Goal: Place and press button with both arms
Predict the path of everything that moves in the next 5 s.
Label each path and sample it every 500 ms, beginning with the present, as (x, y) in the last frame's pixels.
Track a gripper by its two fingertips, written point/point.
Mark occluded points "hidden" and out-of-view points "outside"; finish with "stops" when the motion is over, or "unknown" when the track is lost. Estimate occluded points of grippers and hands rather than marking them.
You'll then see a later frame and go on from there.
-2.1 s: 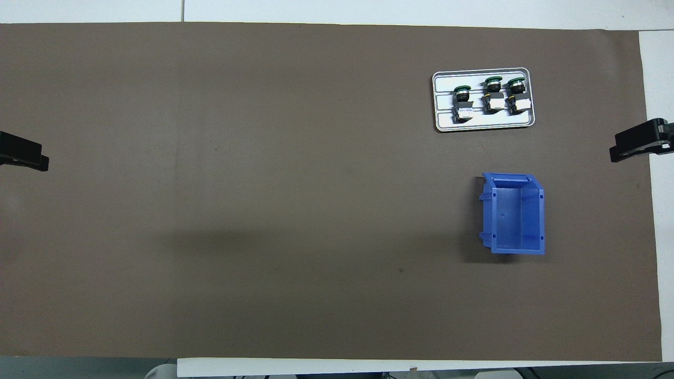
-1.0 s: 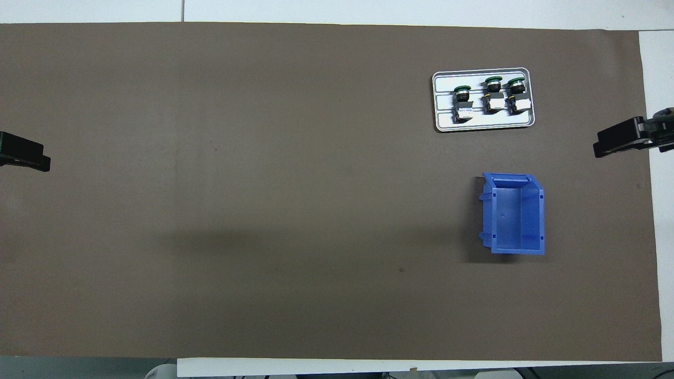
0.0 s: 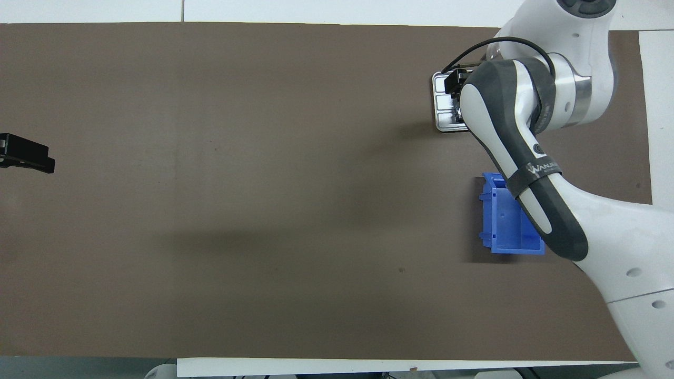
robot's right gripper: (497, 89)/(455, 93) (480, 100)/(443, 104) (480, 102)/(446, 105) (476, 105)/(447, 107) (472, 107)/(456, 108) (462, 115)/(444, 114) (394, 150)/(377, 144) (336, 184)/(323, 171) (317, 182)/(313, 165) (298, 183)/(296, 166) (291, 187)/(290, 169)

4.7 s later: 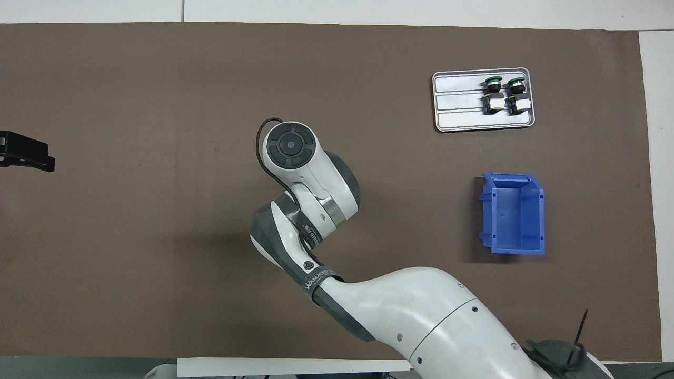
robot's left gripper: (45, 164)/outside (45, 164)/outside (45, 164)/outside (51, 166)/outside (74, 163)/(14, 177) (132, 157)/(85, 189) (190, 150)/(163, 191) (236, 145)/(224, 186) (277, 148)/(273, 187) (294, 150)/(294, 187) (297, 159)/(298, 194)
robot's right gripper: (294, 185)/(293, 168) (290, 191)/(289, 166) (316, 171)/(308, 130) (423, 139)/(402, 97) (543, 143)/(503, 103) (643, 155)/(585, 133) (670, 160)/(610, 154) (661, 171)/(603, 166) stops

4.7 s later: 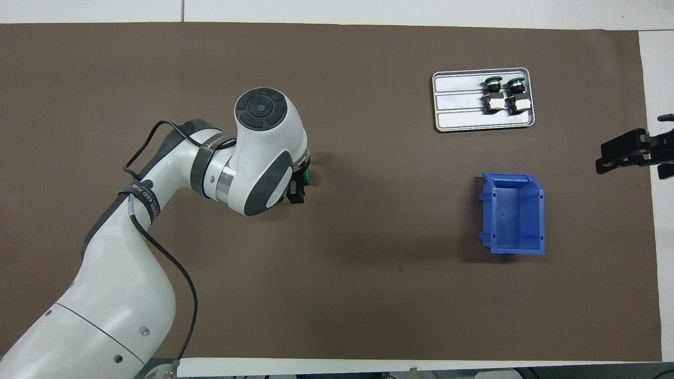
green push button: (294, 178) (294, 178) (294, 178) (294, 178) (294, 178) (294, 167) (286, 161) (298, 154) (300, 152) (295, 156) (287, 161)
robot's left gripper: (298, 155)/(299, 191) (297, 160)/(299, 192) (297, 163)/(299, 191) (299, 167)/(300, 185) (300, 169)/(300, 181) (300, 160)/(301, 173) (288, 151)/(287, 165) (299, 148)/(299, 162) (305, 141)/(306, 156) (297, 147)/(297, 162) (283, 150)/(282, 165)

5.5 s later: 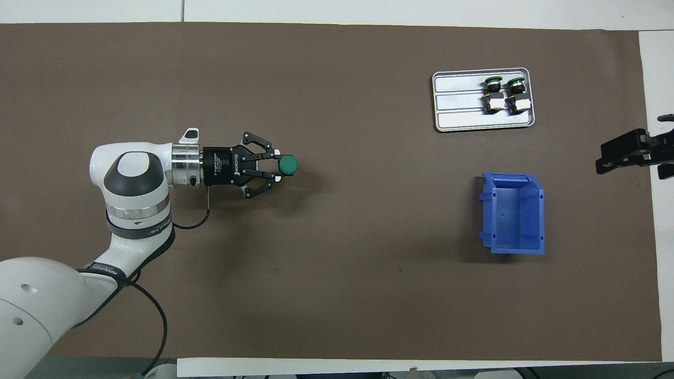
green push button: (288, 165) (289, 170) (292, 175) (298, 181) stops
robot's left gripper: (289, 156)/(289, 171) (289, 161)/(290, 175) (291, 165)/(293, 179) (298, 171)/(300, 185) (298, 171)/(300, 184) (298, 169)/(300, 187) (294, 163)/(297, 187) (289, 150)/(295, 188) (290, 145)/(296, 185) (278, 145)/(278, 187) (253, 132)/(246, 174)

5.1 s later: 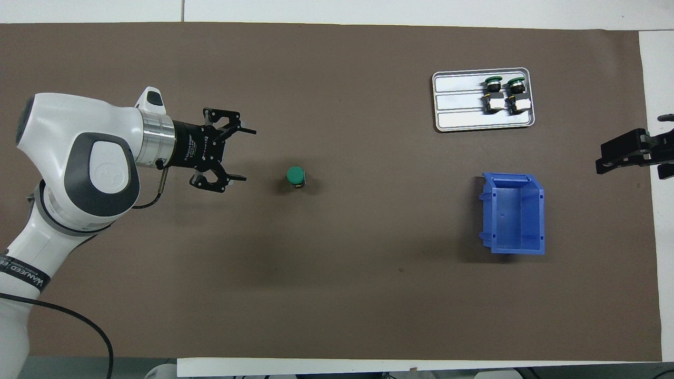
robot's left gripper: (251, 132)/(243, 174) (241, 134)/(223, 174) (221, 135)/(192, 167) (231, 145)/(196, 165) (256, 169)/(244, 173) (286, 170)/(283, 170) (286, 163)/(286, 163) (291, 166)/(291, 166) stops

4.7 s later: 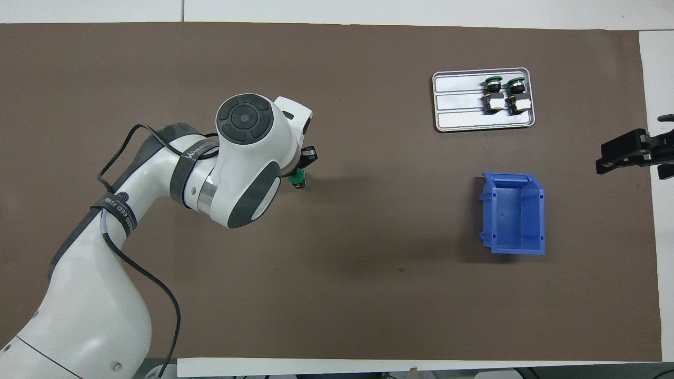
robot's left gripper: (291, 169)/(290, 169) (285, 159)/(280, 161) (254, 139)/(224, 151) (174, 138)/(129, 149) (106, 150)/(55, 161) (67, 153)/(12, 161) (56, 154)/outside (45, 154)/outside (20, 157)/outside stops
robot's right gripper: (659, 172)/(601, 167) (659, 172)/(601, 167) (659, 172)/(601, 167) (659, 172)/(601, 167) (659, 170)/(601, 165) (619, 152)/(562, 156) (453, 145)/(399, 143) (325, 150)/(280, 146) (310, 162)/(271, 162) (315, 173)/(278, 177) (316, 177)/(282, 183)

